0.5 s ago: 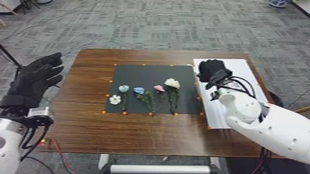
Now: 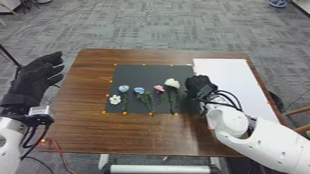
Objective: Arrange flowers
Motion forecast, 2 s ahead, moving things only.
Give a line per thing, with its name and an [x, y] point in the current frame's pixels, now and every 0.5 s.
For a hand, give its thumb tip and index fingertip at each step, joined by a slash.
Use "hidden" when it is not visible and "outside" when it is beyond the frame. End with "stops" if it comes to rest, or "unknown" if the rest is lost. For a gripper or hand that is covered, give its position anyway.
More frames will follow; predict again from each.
small dark blue flower: [189, 92] [186, 96] [185, 99] stops
right robot hand: [188, 94]/[187, 87] [186, 97]/[186, 89] [193, 86]/[193, 75] [215, 66]/[216, 49] [232, 65]/[234, 46]

